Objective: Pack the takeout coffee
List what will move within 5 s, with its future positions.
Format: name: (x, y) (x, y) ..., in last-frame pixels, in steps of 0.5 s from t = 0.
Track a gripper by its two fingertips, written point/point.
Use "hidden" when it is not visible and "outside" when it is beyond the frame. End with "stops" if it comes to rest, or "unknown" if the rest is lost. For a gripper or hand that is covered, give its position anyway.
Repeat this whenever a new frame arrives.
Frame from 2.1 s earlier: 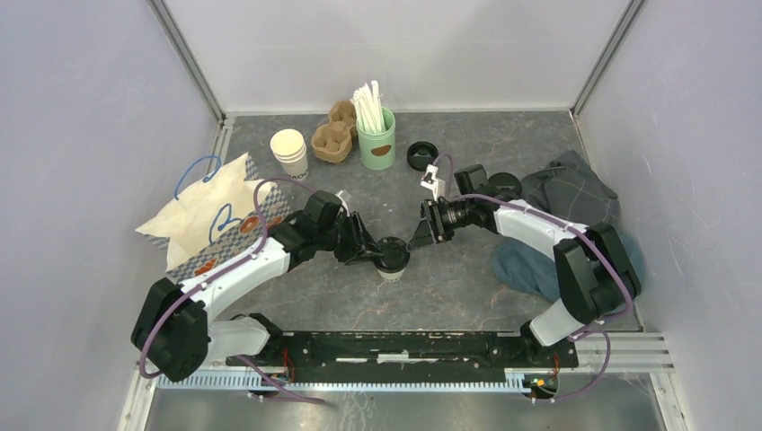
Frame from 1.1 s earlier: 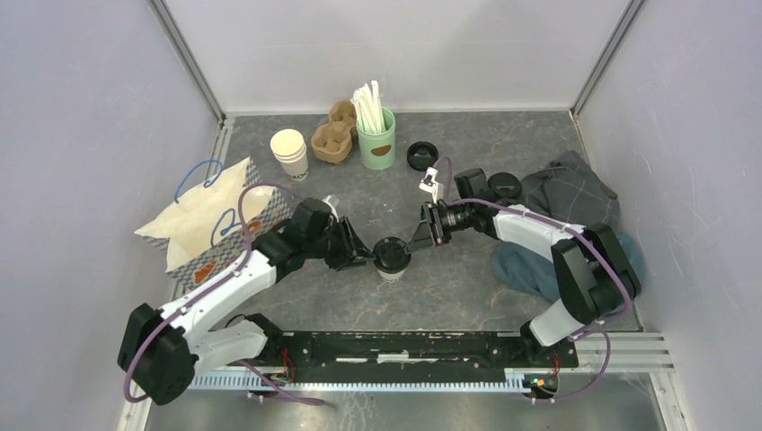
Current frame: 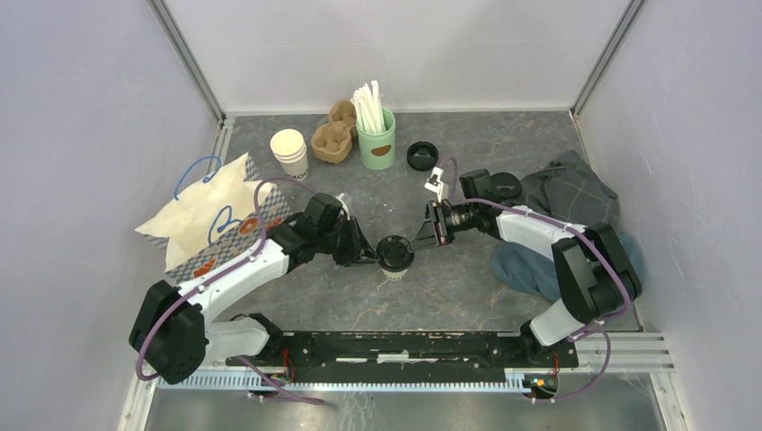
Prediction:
white coffee cup with black lid: (395, 256) (399, 255) (401, 254) (401, 254) (401, 255) (409, 256) (408, 255) (406, 254) (406, 248) (406, 241) (406, 241)
robot's left gripper: (374, 261)/(377, 260) (371, 260)/(382, 257) (370, 251)/(387, 247) (384, 250)/(395, 247) (382, 256)/(396, 252) (398, 271)/(412, 267) (386, 250)/(407, 244) (389, 241)/(401, 237) (391, 257)/(399, 254) (390, 248)/(404, 242) (390, 247)/(409, 240)
robot's right gripper: (410, 248)/(414, 248) (410, 241)/(417, 240) (413, 240)/(422, 238) (415, 248)/(419, 248) (415, 244)/(421, 242) (407, 234)/(413, 233) (426, 229)/(440, 226) (423, 257)/(428, 258) (420, 239)/(424, 238) (421, 234)/(429, 234) (423, 233)/(431, 234)

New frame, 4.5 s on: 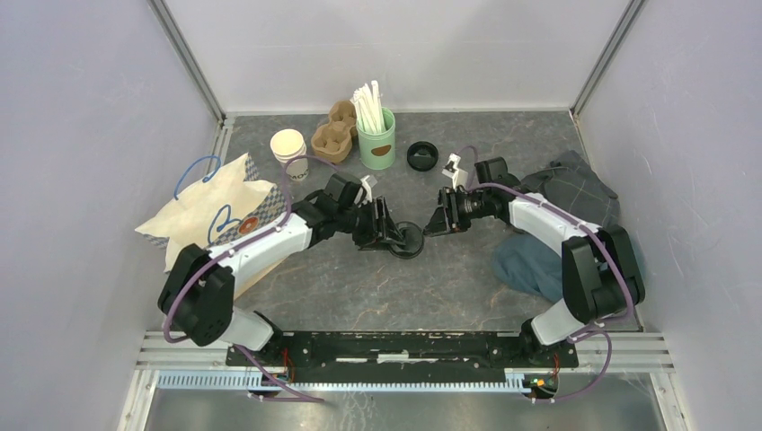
robot's left gripper: (390, 247)/(404, 241) (390, 247)/(409, 240) (380, 238)/(398, 230) (380, 235)/(392, 228) (385, 236)/(393, 232) (378, 243)/(394, 234) (380, 238)/(386, 234) (381, 243)/(388, 239) (381, 242)/(390, 238) (385, 244)/(391, 242) (386, 237)/(395, 234)

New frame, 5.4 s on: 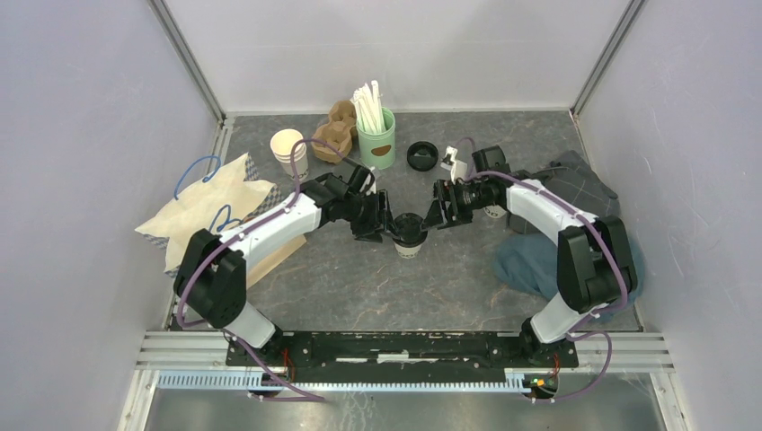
white coffee cup with black lid: (408, 236) (408, 236) (408, 236) (415, 233) (433, 227) (465, 221) (478, 221) stops
robot's left gripper: (382, 239)/(398, 236) (374, 227)/(392, 224) (372, 223)/(390, 220) (371, 215)/(389, 212) (372, 208)/(390, 206) (373, 207)/(391, 204) (374, 204)/(392, 201) (372, 193)/(393, 191) (344, 155)/(368, 150) (324, 150)/(336, 139) (319, 151)/(326, 143)
robot's right gripper: (421, 228)/(437, 227) (414, 221)/(432, 217) (414, 225)/(426, 224) (422, 223)/(430, 223) (443, 218)/(449, 219) (480, 214)/(486, 217) (490, 214)/(502, 219) (491, 207)/(514, 215) (468, 181)/(496, 177) (453, 193)/(479, 184) (450, 196)/(476, 185)

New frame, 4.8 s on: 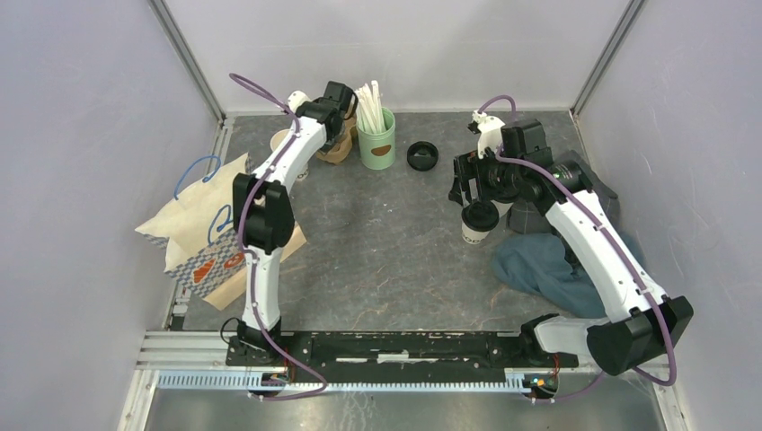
robot's left gripper: (321, 147)/(328, 138) (318, 150)/(323, 144) (316, 150)/(322, 143) (316, 151)/(321, 145) (315, 148)/(320, 142) (316, 151)/(321, 147) (317, 150)/(320, 146) (316, 149)/(320, 145) (317, 148)/(319, 145) (317, 146)/(319, 144) (315, 132)/(315, 131)

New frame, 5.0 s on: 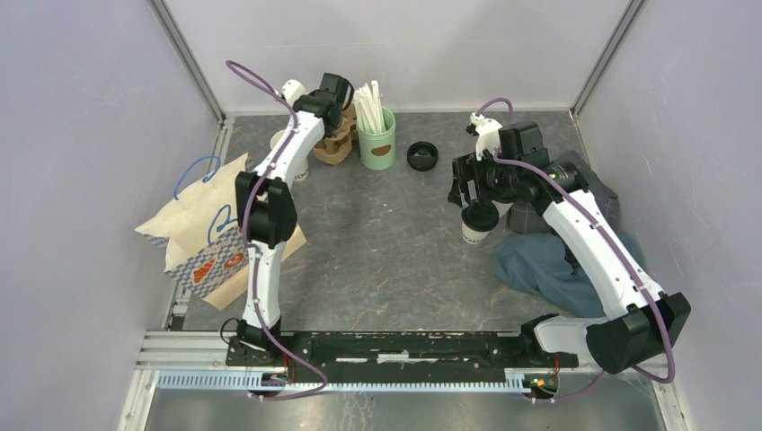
brown cardboard cup carrier: (336, 127) (332, 126) (328, 122) (319, 92) (323, 106) (345, 147) (348, 152) (350, 152) (353, 151) stops
robot's left gripper: (314, 131)/(314, 130) (299, 113)/(299, 113) (291, 95)/(291, 95) (283, 67)/(283, 67) (281, 80)/(281, 80) (307, 127)/(307, 127) (307, 133)/(307, 133) (308, 133)/(308, 133) (307, 132)/(307, 132) (306, 137)/(306, 137) (311, 138)/(311, 138)
robot's right gripper: (449, 198)/(474, 187) (449, 197)/(474, 187) (449, 197)/(474, 187) (446, 197)/(471, 187) (417, 170)/(435, 170) (398, 150)/(405, 164) (390, 161)/(393, 174) (389, 165)/(389, 173) (391, 167)/(390, 168) (398, 156)/(396, 162) (403, 152)/(400, 160)

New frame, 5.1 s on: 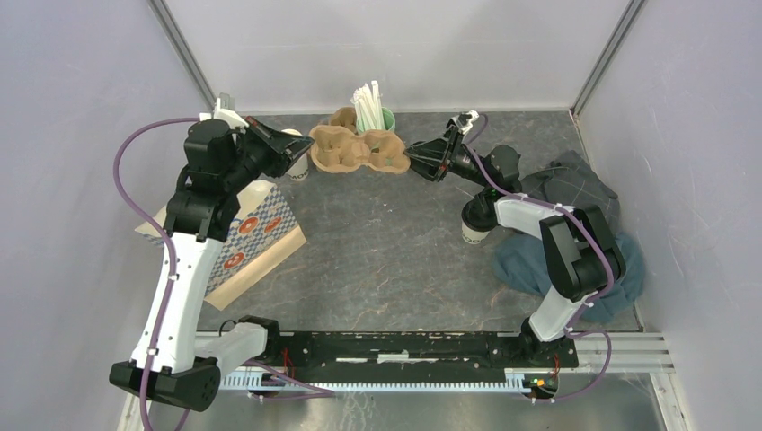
brown cardboard cup carrier: (360, 150) (365, 155) (382, 171) (407, 195) (411, 199) (413, 201) (412, 203) (412, 206) (413, 207) (416, 209) (422, 211)
checkered paper bag with blue handles: (221, 229) (221, 229) (221, 229) (221, 229) (221, 229) (221, 229) (221, 229) (221, 229) (221, 229) (224, 228) (245, 225)
robot's left gripper: (312, 140)/(312, 140) (310, 145)/(313, 141) (248, 168)/(277, 151) (236, 191)/(267, 181) (236, 186)/(262, 178) (210, 185)/(247, 169) (232, 190)/(254, 178) (255, 179)/(261, 176) (257, 189)/(273, 180) (254, 186)/(270, 178) (288, 182)/(288, 182)
robot's right gripper: (403, 152)/(400, 160) (404, 158)/(404, 158) (440, 146)/(440, 146) (452, 182)/(452, 182) (457, 185)/(457, 185) (460, 188)/(460, 188) (457, 190)/(457, 190) (457, 192)/(457, 192) (458, 193)/(458, 193) (460, 196)/(460, 196) (465, 199)/(465, 199)

